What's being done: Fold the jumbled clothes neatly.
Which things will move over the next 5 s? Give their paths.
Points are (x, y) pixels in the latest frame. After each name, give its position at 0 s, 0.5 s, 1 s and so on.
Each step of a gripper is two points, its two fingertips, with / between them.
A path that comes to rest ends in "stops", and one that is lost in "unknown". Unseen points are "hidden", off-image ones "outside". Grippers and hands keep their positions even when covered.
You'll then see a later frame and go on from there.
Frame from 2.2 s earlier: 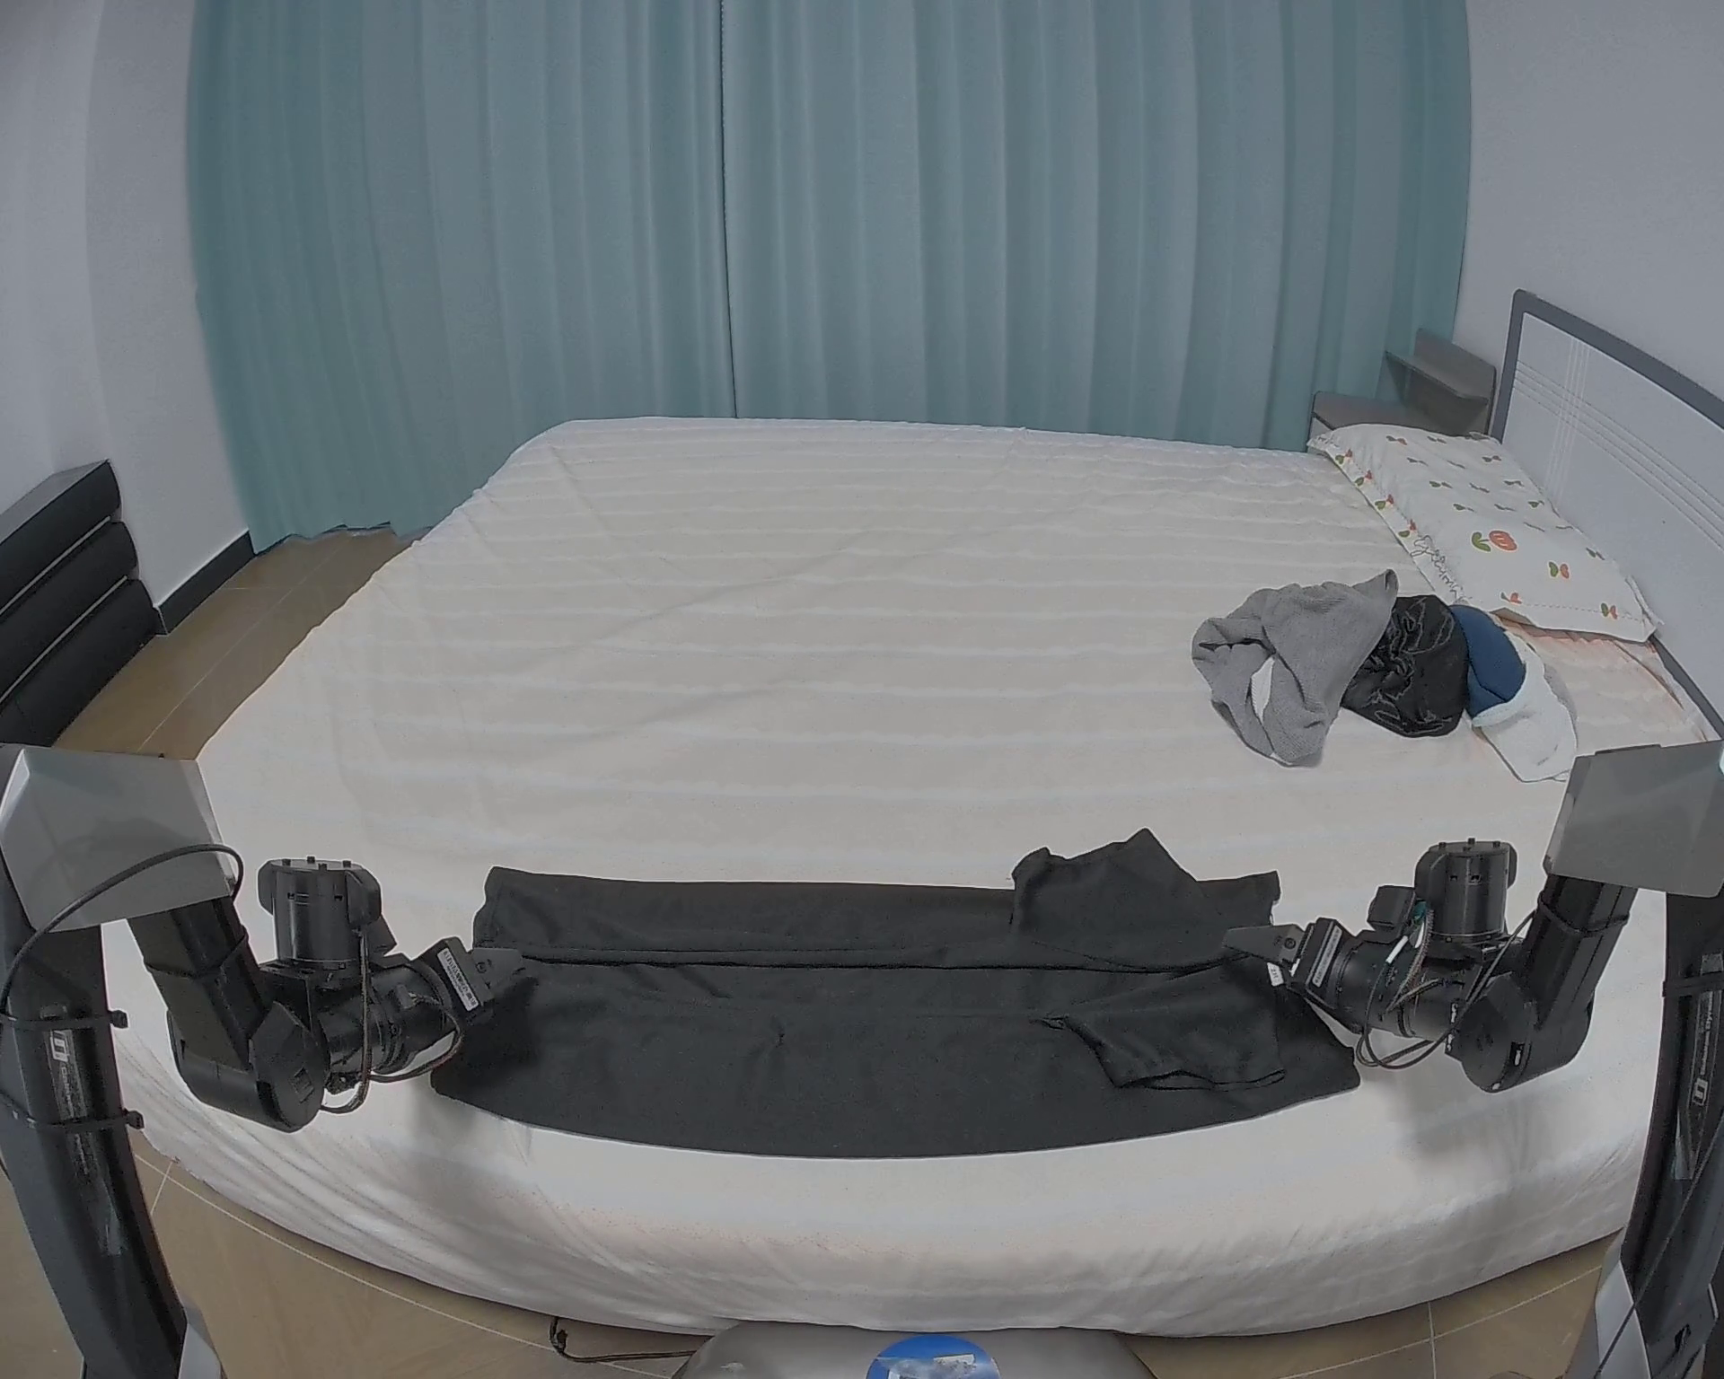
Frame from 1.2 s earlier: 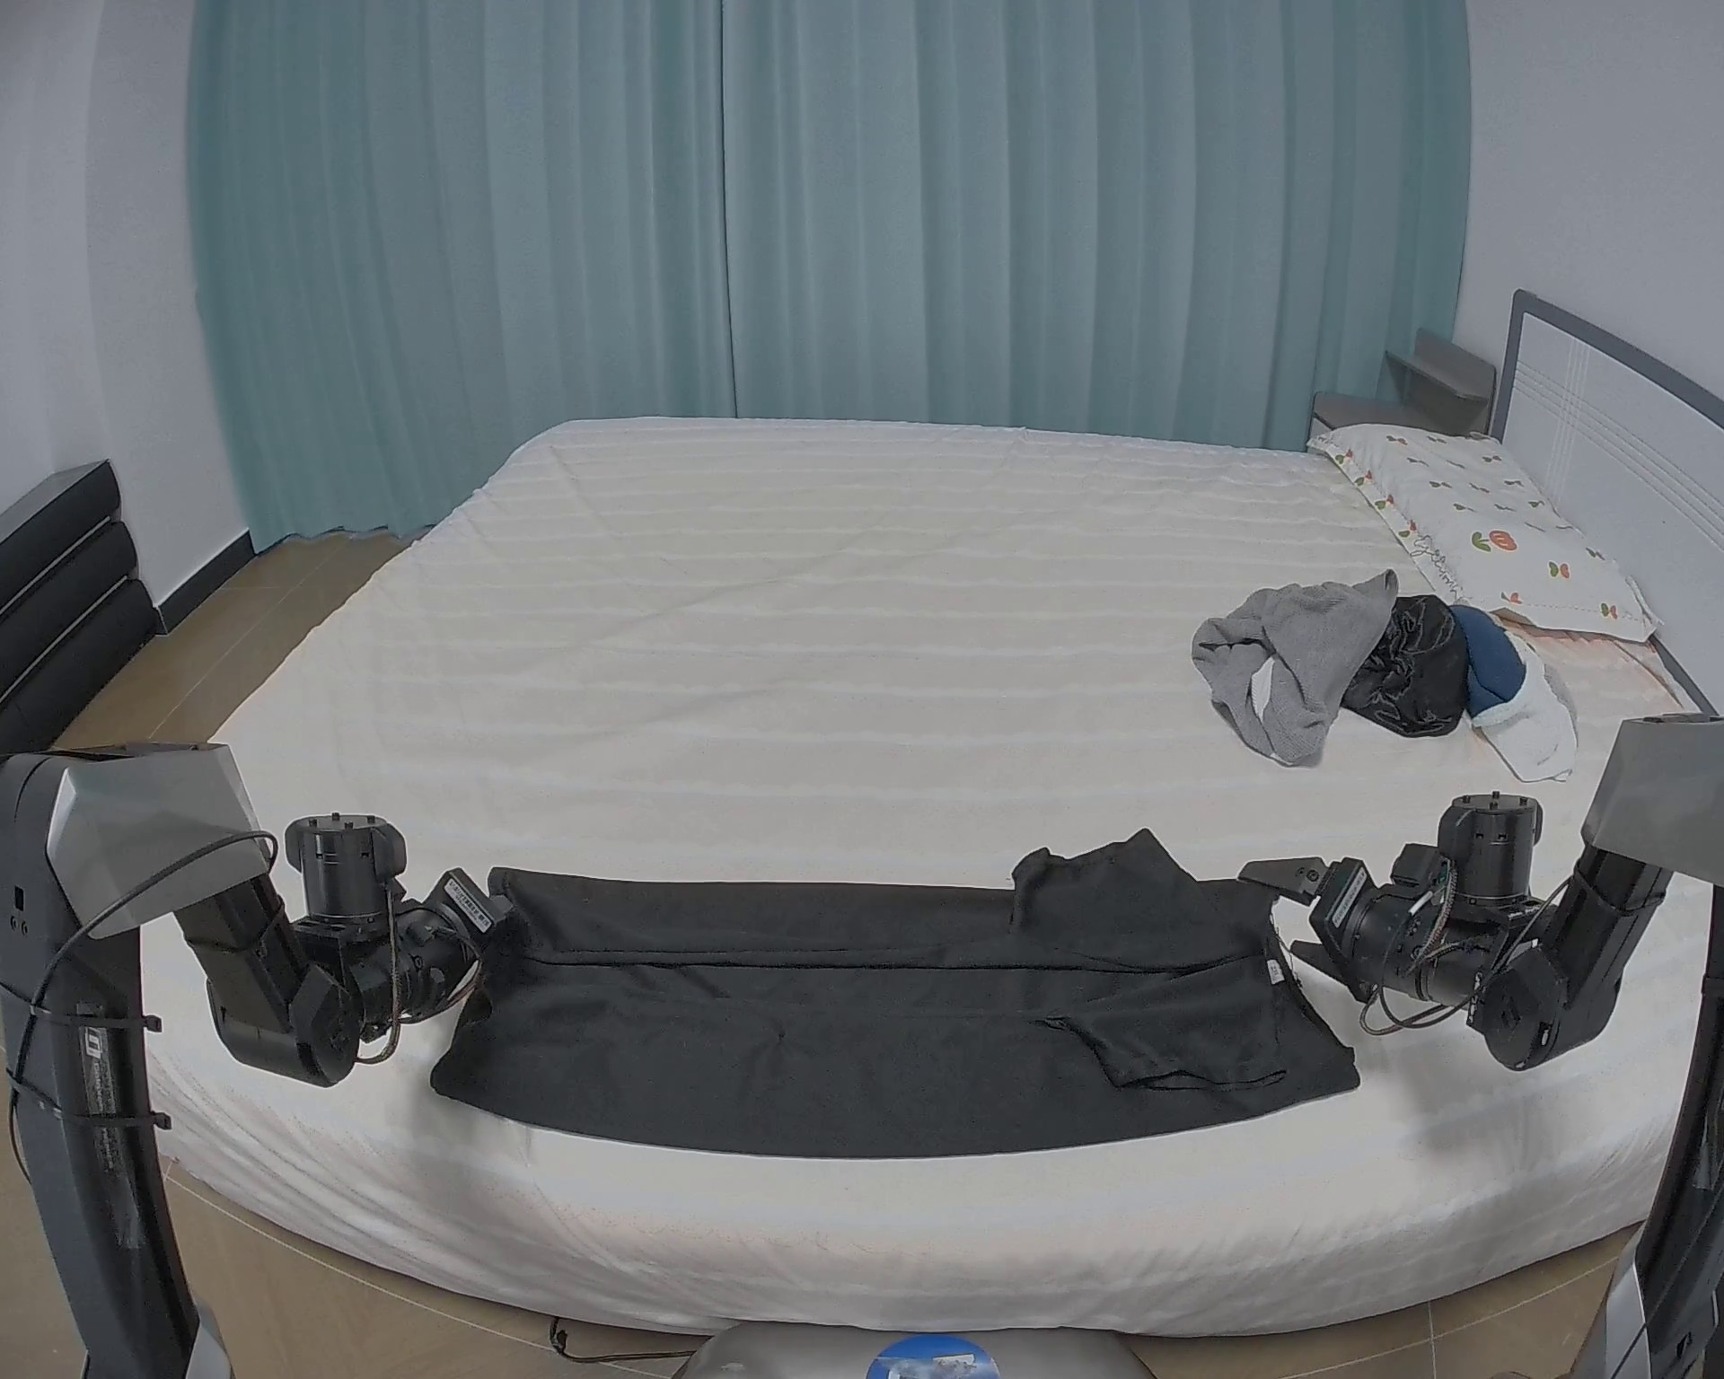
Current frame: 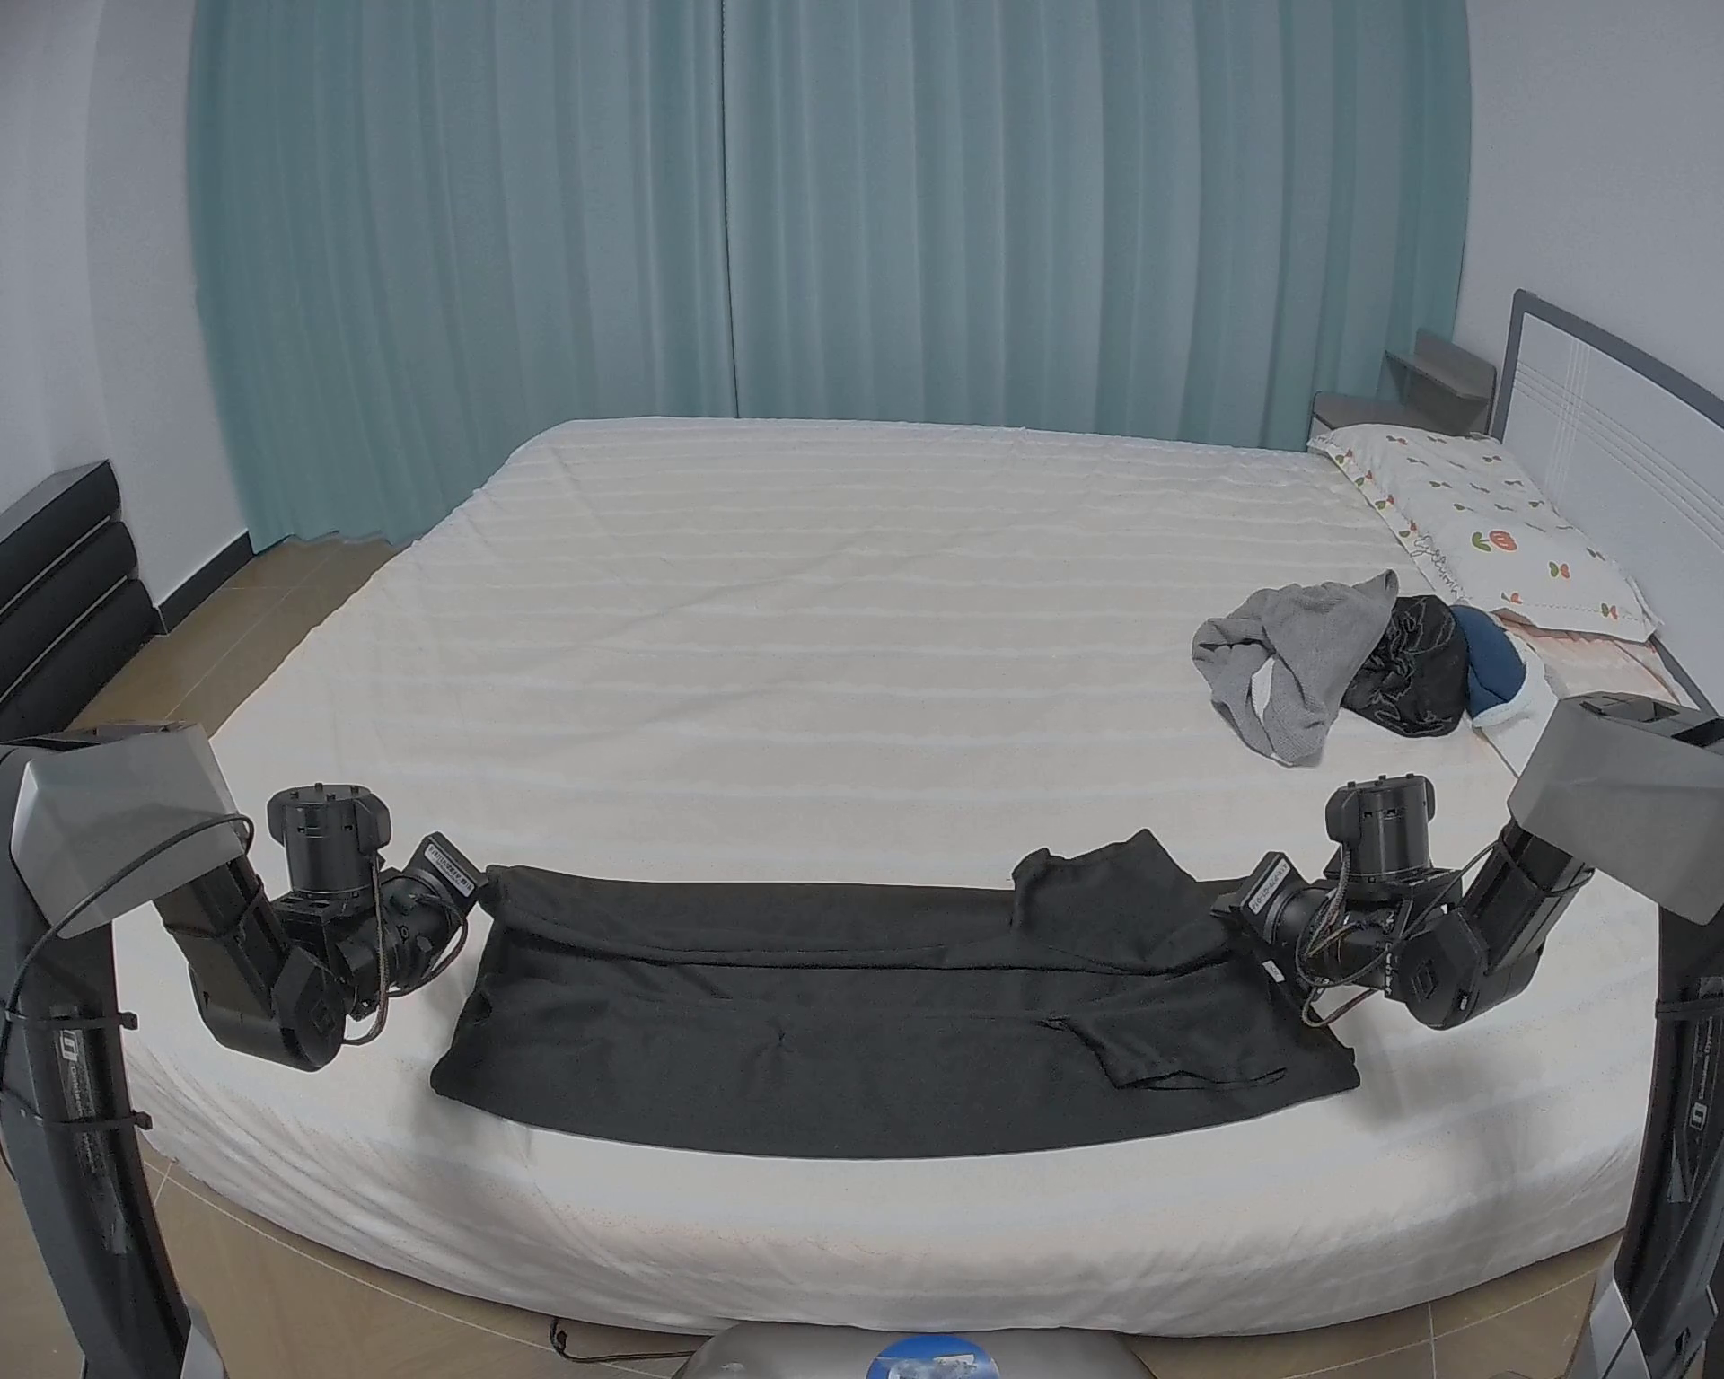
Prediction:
black T-shirt: (894, 1013) (892, 997) (892, 1002) (889, 1007) (888, 1022) (887, 1037) (886, 1044) (886, 1048) (882, 1043) (877, 1034) (878, 1006)
robot's left gripper: (475, 886)/(478, 881) (459, 833)/(462, 828) (444, 854)/(447, 850) (467, 862)/(490, 833) (496, 814)/(557, 737) (517, 821)/(586, 753) (526, 849)/(606, 797) (545, 859)/(599, 828) (526, 833)/(531, 830) (487, 825)/(492, 821) (467, 775)/(470, 772)
robot's right gripper: (1219, 904)/(1236, 925) (1248, 805)/(1251, 810) (1268, 860)/(1271, 864) (1257, 904)/(1260, 908) (1243, 914)/(1246, 918) (1237, 919)/(1240, 923) (1232, 925)/(1236, 928) (1233, 924)/(1236, 928) (1235, 922)/(1238, 926) (1239, 905)/(1242, 909) (1248, 797)/(1251, 802)

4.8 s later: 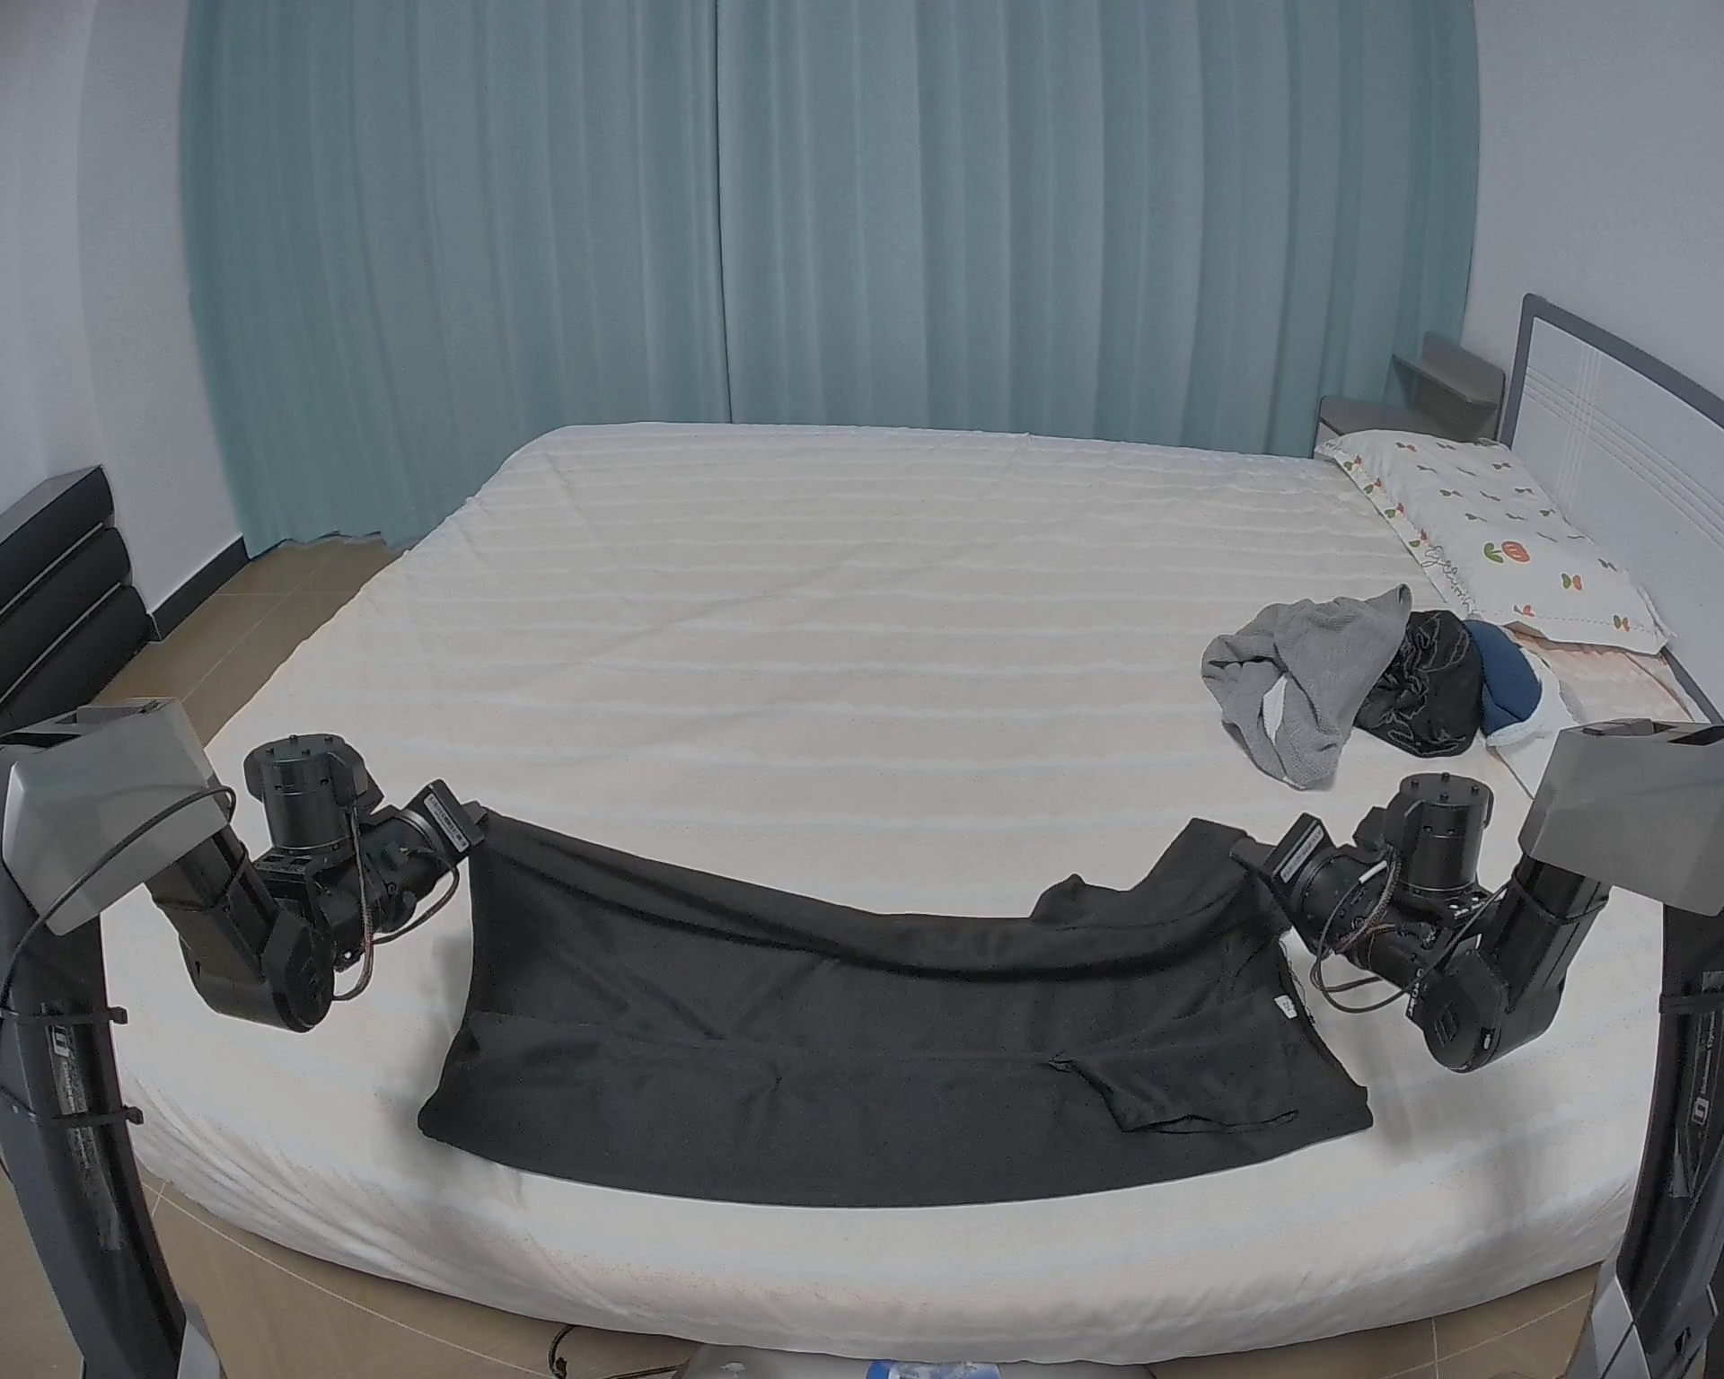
robot's left gripper: (473, 817)/(477, 813) (461, 778)/(464, 774) (458, 925)/(462, 922) (437, 974)/(445, 968) (410, 995)/(473, 935) (433, 948)/(486, 872) (490, 914)/(507, 894) (482, 910)/(485, 906) (478, 923)/(488, 910) (443, 962)/(490, 878) (424, 961)/(468, 875)
robot's right gripper: (1239, 846)/(1242, 850) (1252, 828)/(1255, 833) (1259, 938)/(1262, 941) (1262, 985)/(1270, 989) (1254, 920)/(1318, 960) (1245, 878)/(1298, 944) (1230, 876)/(1283, 944) (1260, 905)/(1264, 910) (1266, 893)/(1281, 915) (1242, 848)/(1298, 908) (1172, 937)/(1242, 961)

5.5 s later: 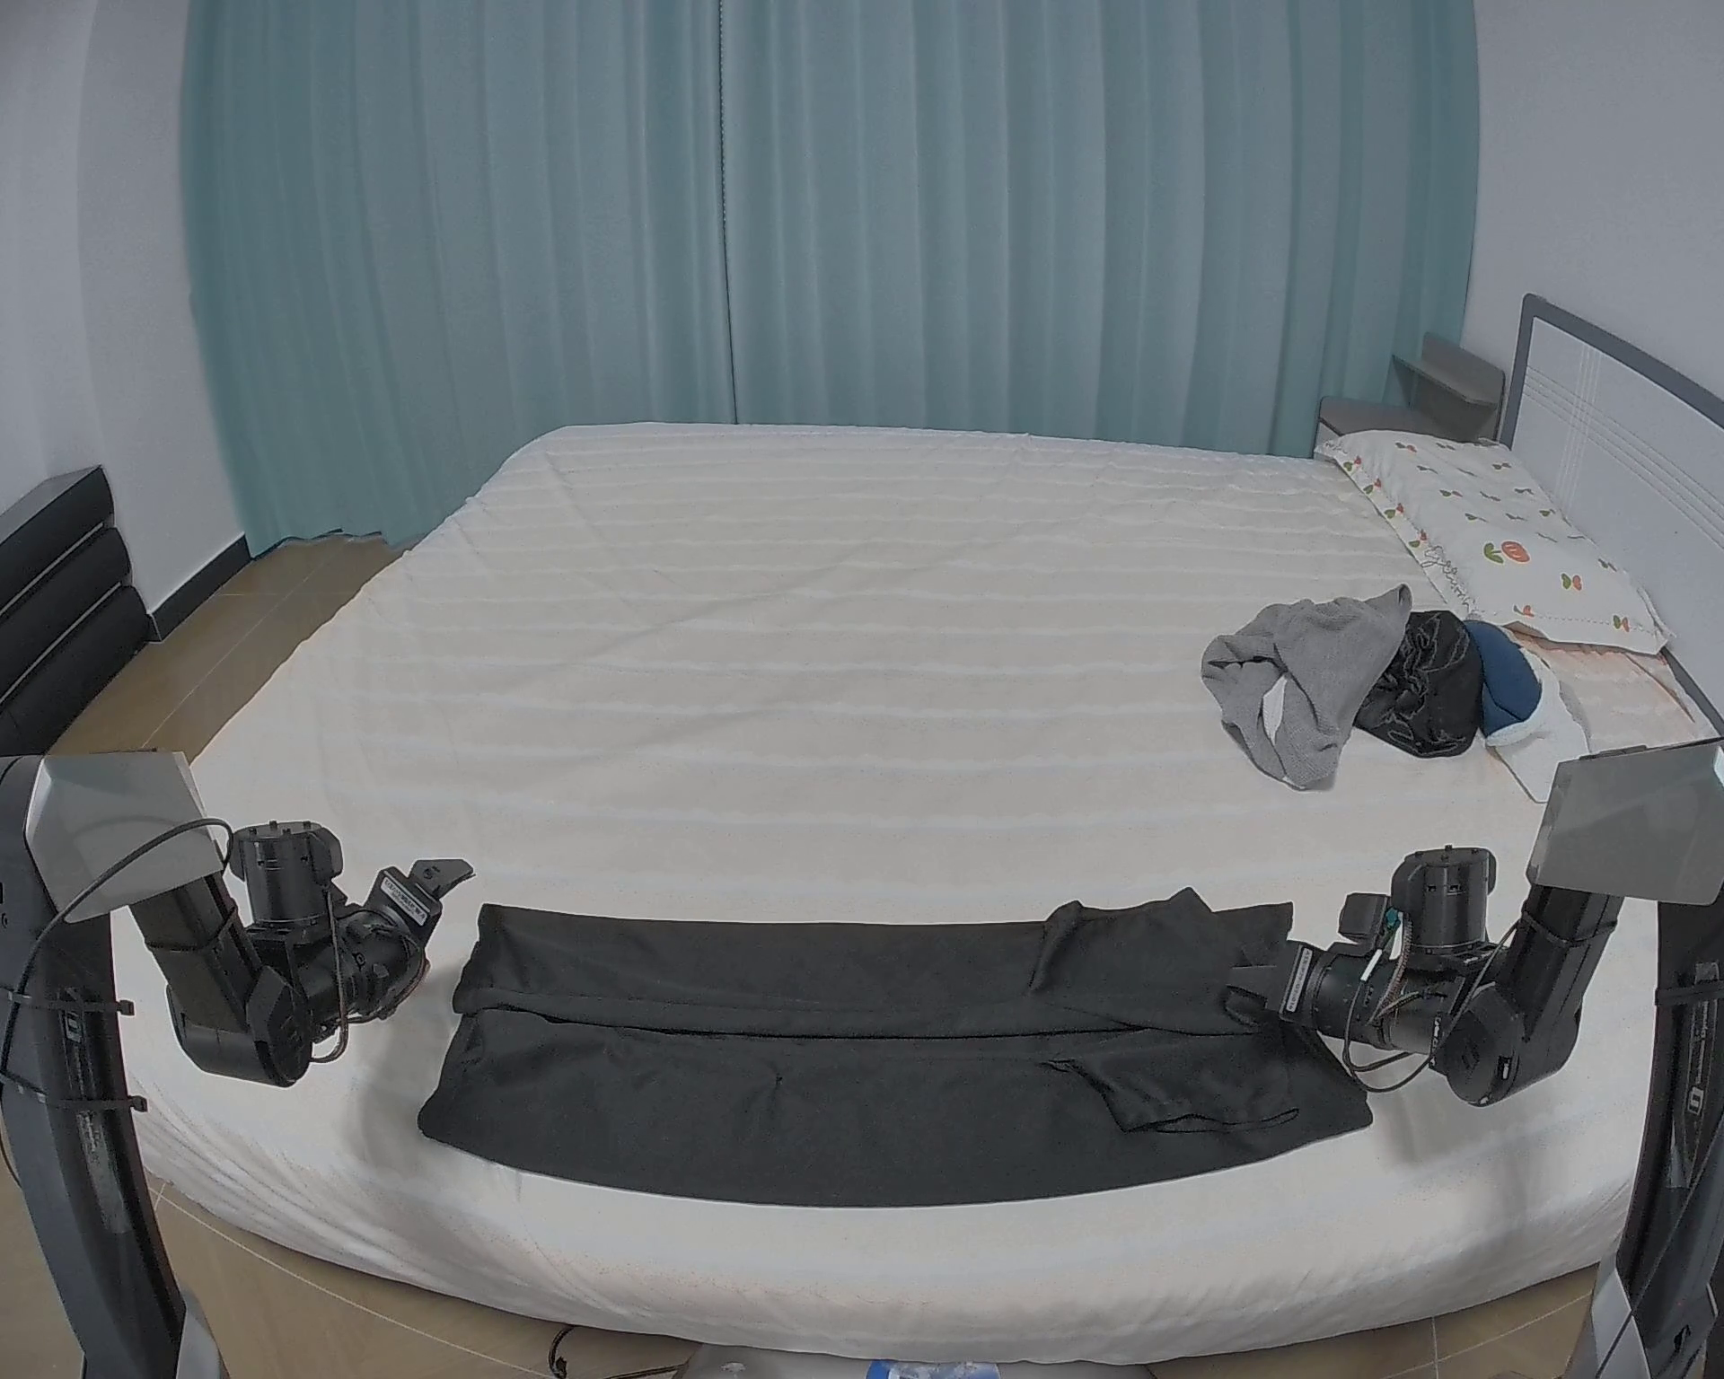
black T-shirt: (889, 1050) (889, 1050) (889, 1034) (889, 998) stops
robot's left gripper: (423, 960)/(467, 874) (420, 956)/(464, 869) (411, 976)/(457, 885) (461, 988)/(521, 910) (495, 979)/(511, 965) (476, 986)/(480, 983) (465, 971)/(468, 966) (461, 968)/(464, 963) (460, 971)/(463, 966) (459, 968)/(462, 964) (445, 951)/(449, 947)
robot's right gripper: (1233, 972)/(1237, 974) (1212, 961)/(1278, 990) (1253, 914)/(1302, 987) (1262, 917)/(1308, 994) (1257, 923)/(1305, 998) (1210, 955)/(1269, 1031) (1183, 982)/(1246, 1061) (1192, 995)/(1231, 1045) (1217, 1035)/(1221, 1039) (1211, 1030)/(1240, 1062) (1217, 922)/(1281, 1008)

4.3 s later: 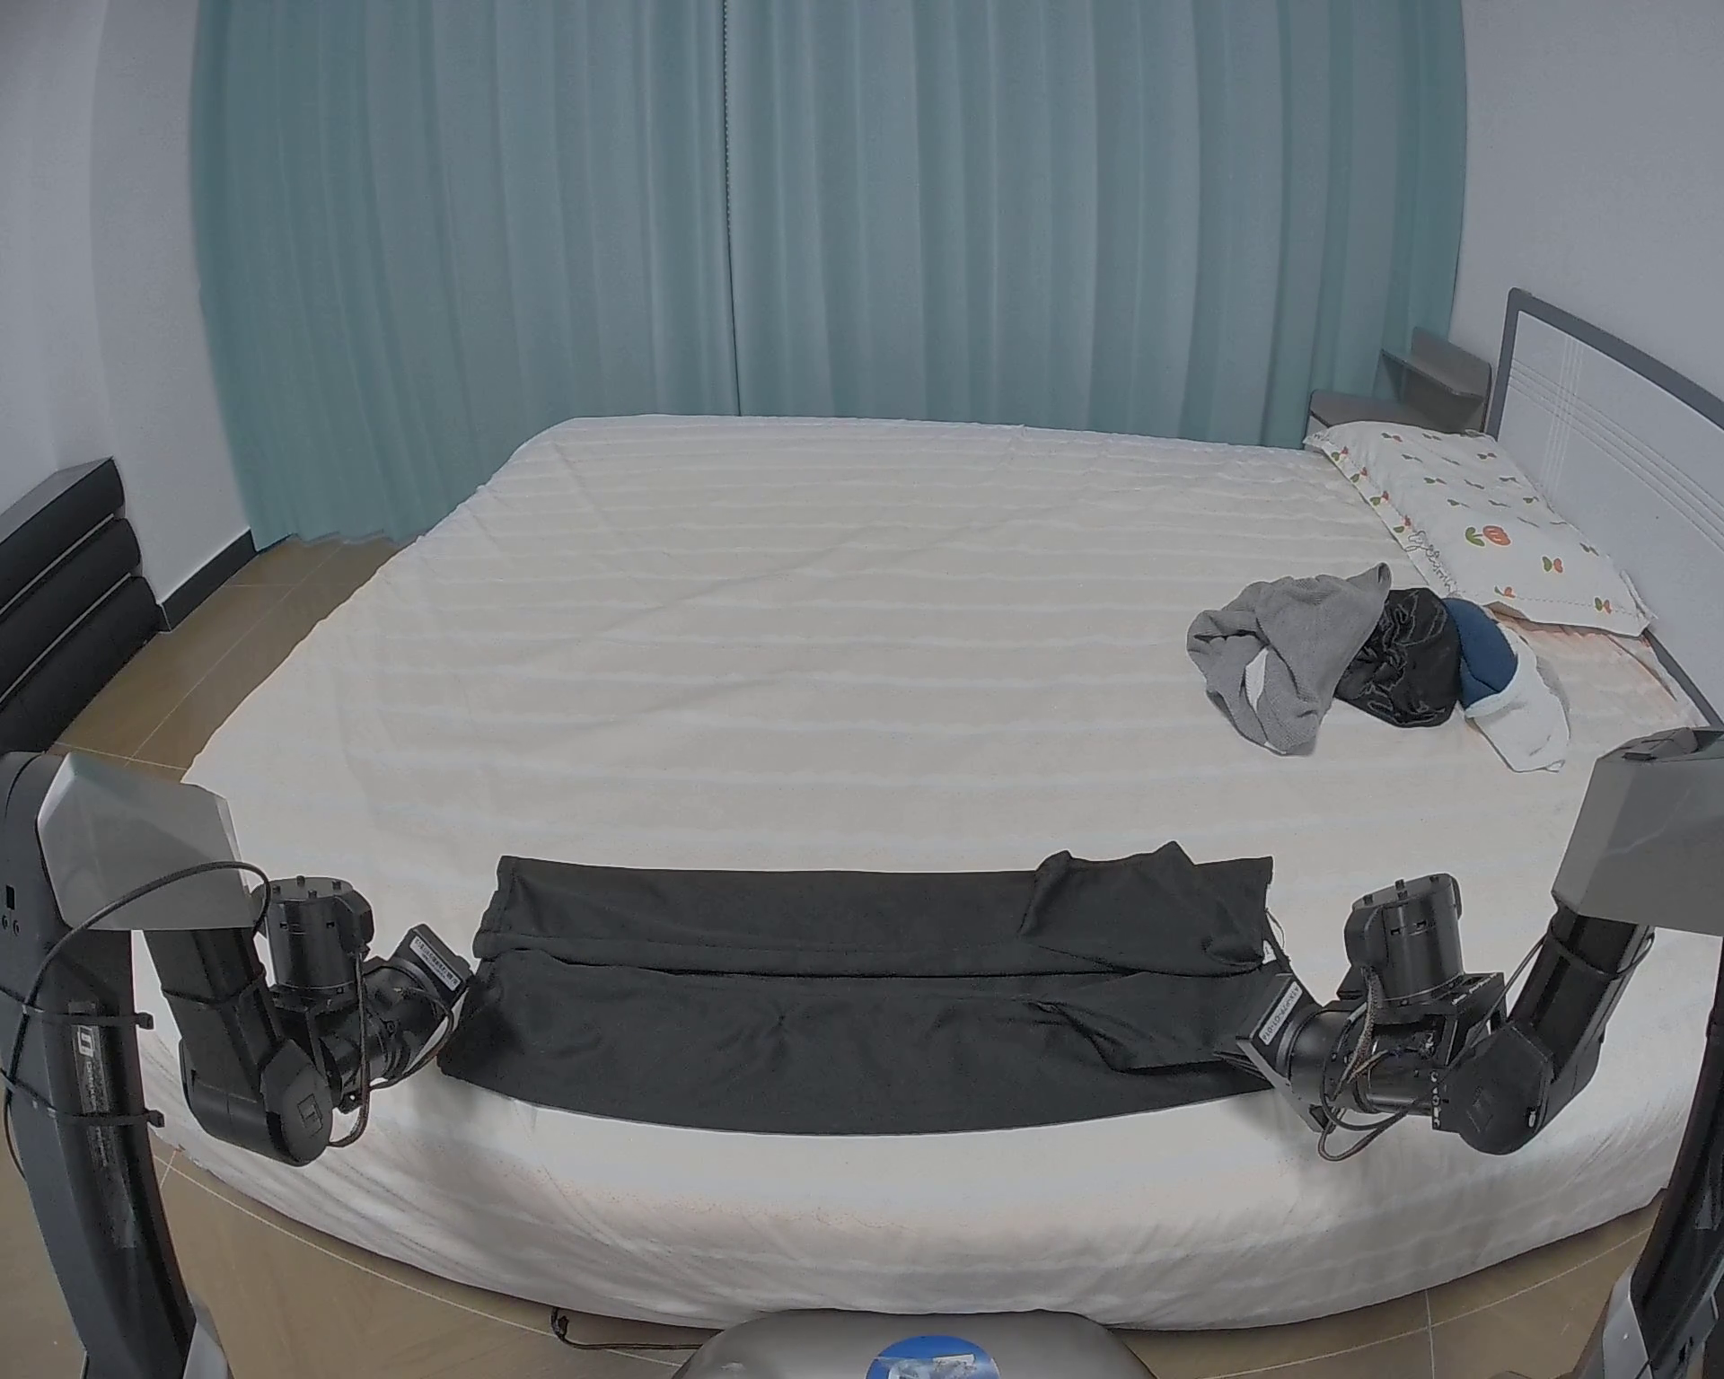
black T-shirt: (889, 991) (889, 991) (889, 1018) (889, 1024) (889, 1030) (889, 1031) (889, 1031) (886, 1031) (882, 1012) (882, 994) (864, 990)
robot's left gripper: (460, 972)/(463, 967) (455, 962)/(458, 957) (440, 934)/(443, 929) (473, 949)/(477, 945) (447, 963)/(531, 925) (472, 988)/(559, 965) (518, 998)/(525, 997) (499, 978)/(507, 976) (496, 972)/(503, 969) (508, 935)/(515, 931) (564, 907)/(572, 903)
robot's right gripper: (1222, 1043)/(1226, 1047) (1198, 972)/(1267, 1053) (1237, 883)/(1295, 974) (1251, 881)/(1305, 972) (1242, 909)/(1299, 998) (1234, 920)/(1290, 1007) (1233, 924)/(1290, 1010) (1241, 920)/(1296, 1007) stops

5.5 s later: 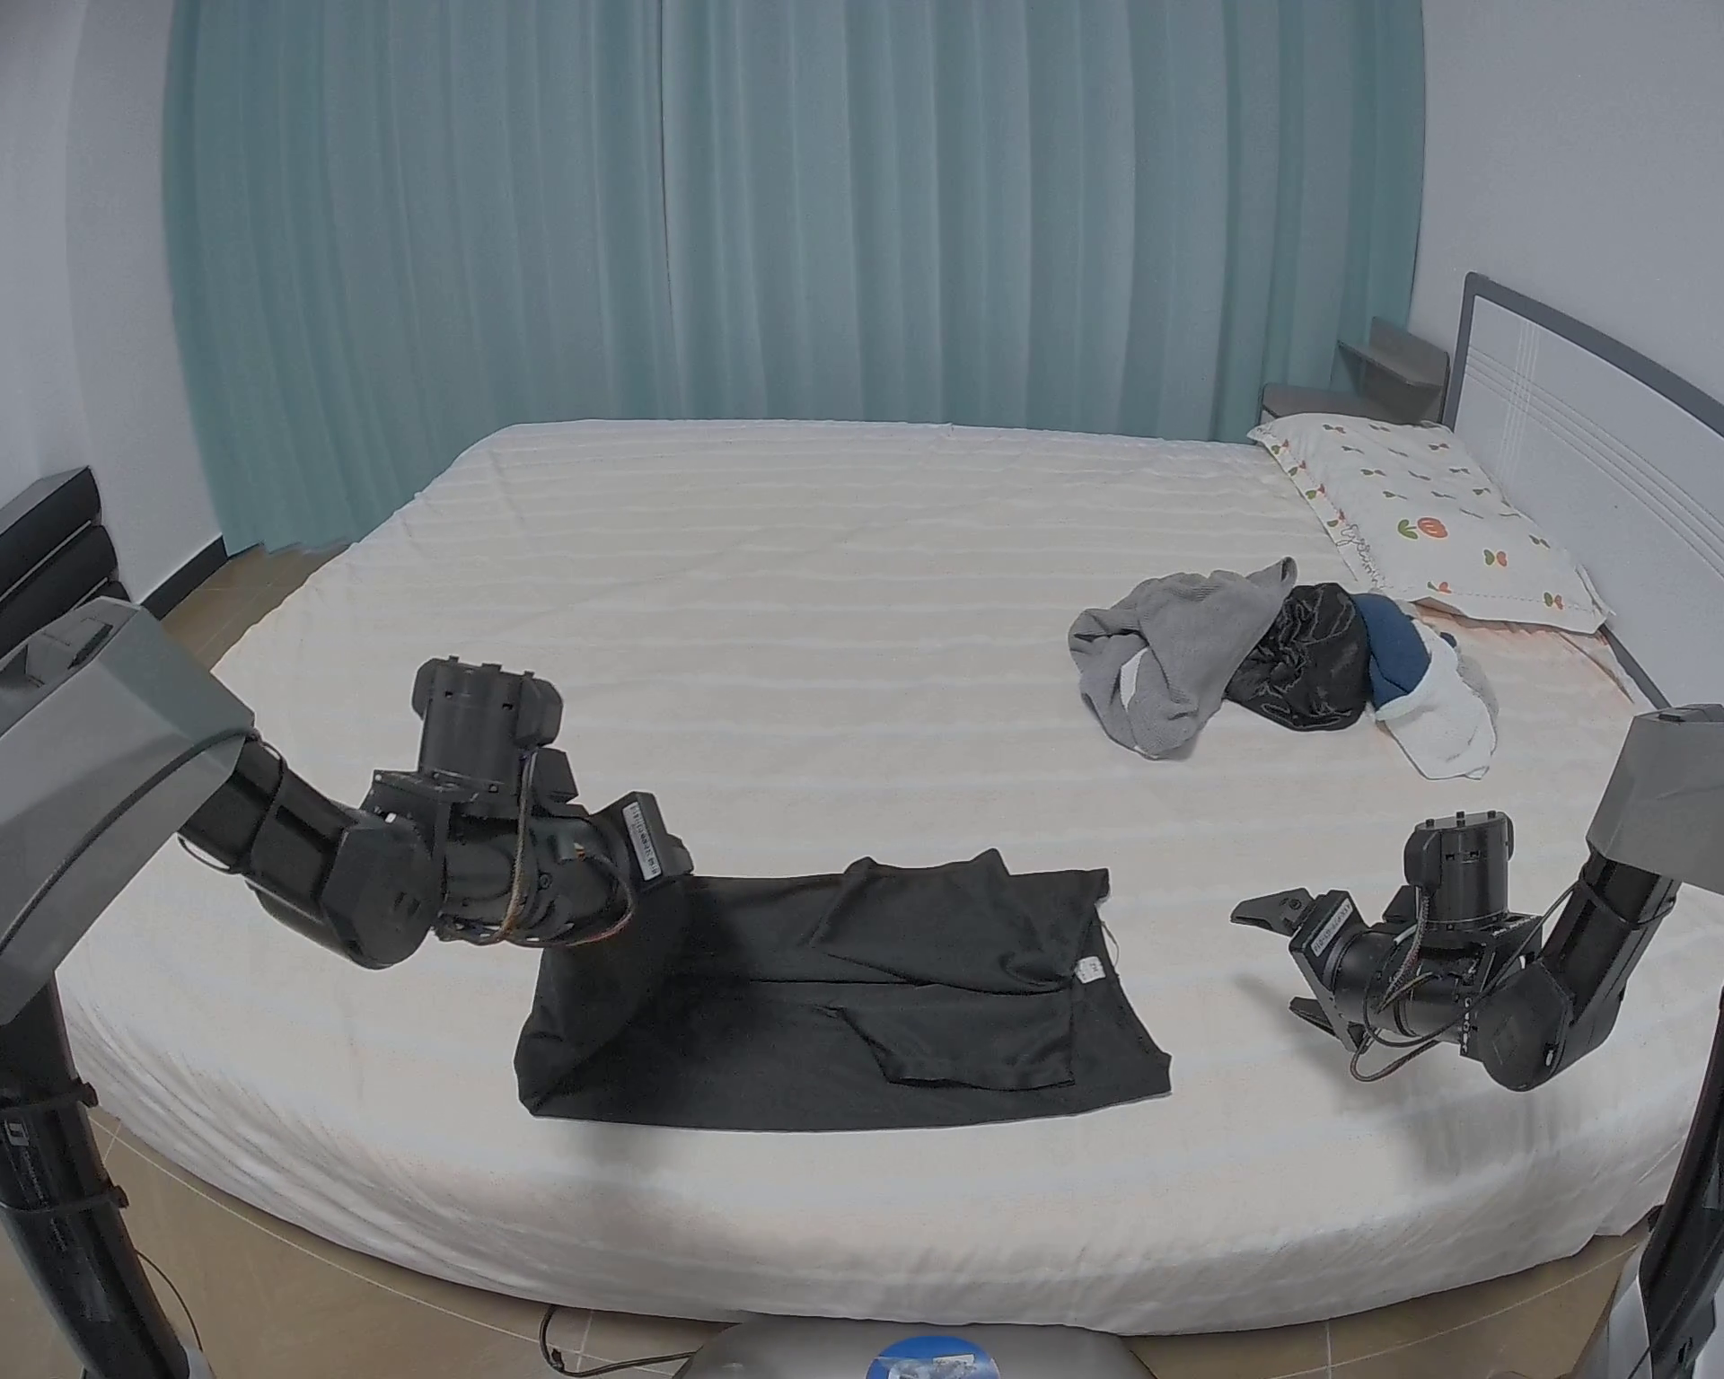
black T-shirt: (832, 988) (794, 997) (786, 1002) (786, 1006) (788, 1007) (807, 1007) (894, 1007) (997, 1011) (1024, 1015) stops
robot's left gripper: (678, 874)/(688, 869) (814, 848)/(825, 844) (835, 906)/(965, 866) (773, 940)/(894, 876) (689, 977)/(774, 882) (632, 983)/(691, 873) (611, 1003)/(670, 893) (597, 1000)/(653, 890) (597, 1006)/(655, 898) stops
robot's right gripper: (1240, 911)/(1295, 999) (1233, 912)/(1289, 999) (1231, 915)/(1287, 1002) (1227, 919)/(1284, 1006) (1213, 924)/(1273, 1009) (1115, 946)/(1203, 1013) (1023, 958)/(1135, 1006) (1004, 979)/(1131, 1000) (1055, 1000)/(1182, 1012) (1173, 1033)/(1292, 1053) (1246, 1023)/(1339, 1065)

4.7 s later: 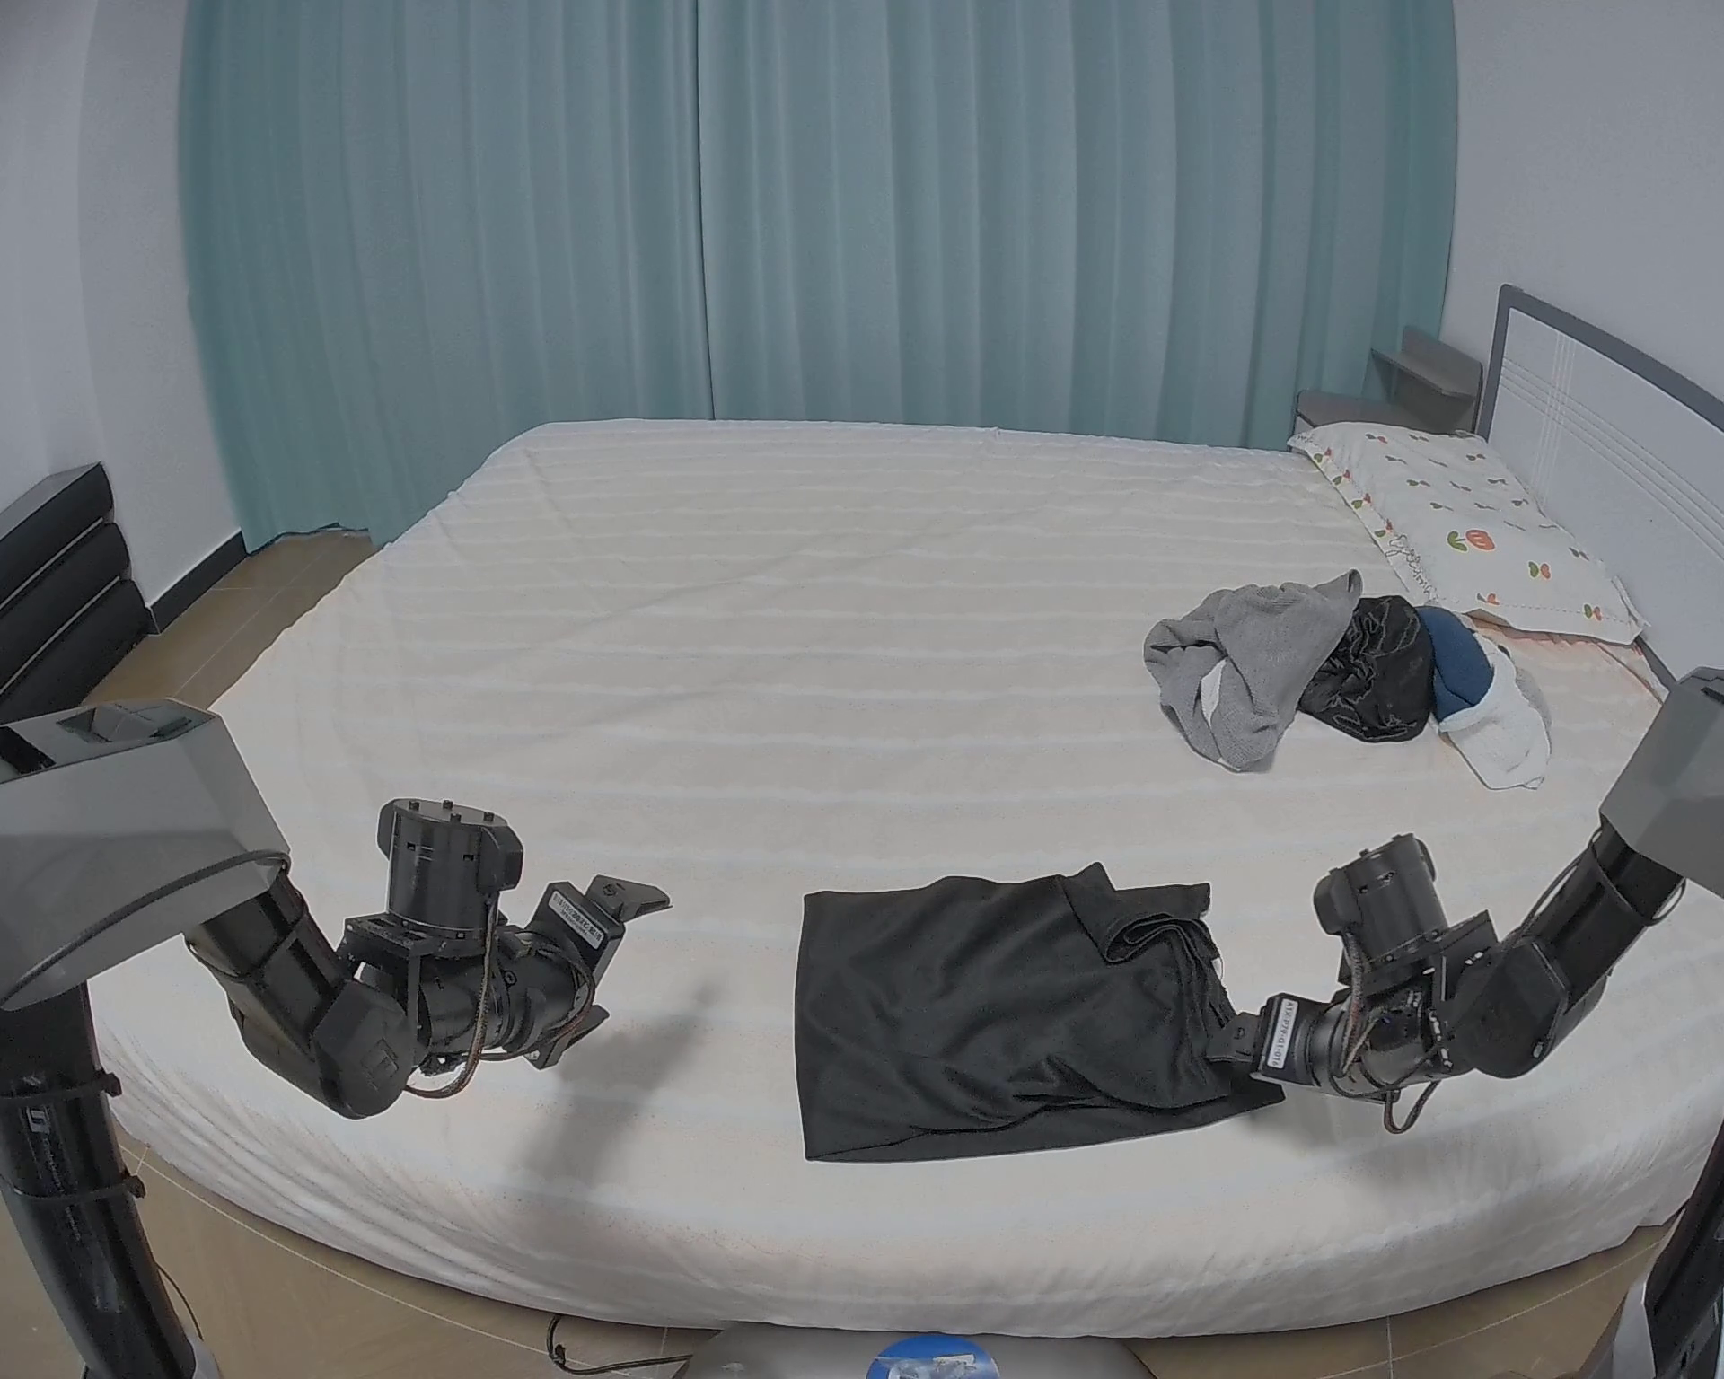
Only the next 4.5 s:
robot's right gripper: (1216, 1046)/(1329, 1072) (1230, 1007)/(1315, 1054) (1181, 1025)/(1242, 1052) (1251, 1065)/(1257, 1066) (1235, 1016)/(1311, 1043) (1136, 929)/(1220, 971) (1026, 938)/(1118, 980) (1093, 856)/(1176, 907) (1156, 821)/(1230, 879) (1183, 863)/(1187, 866)

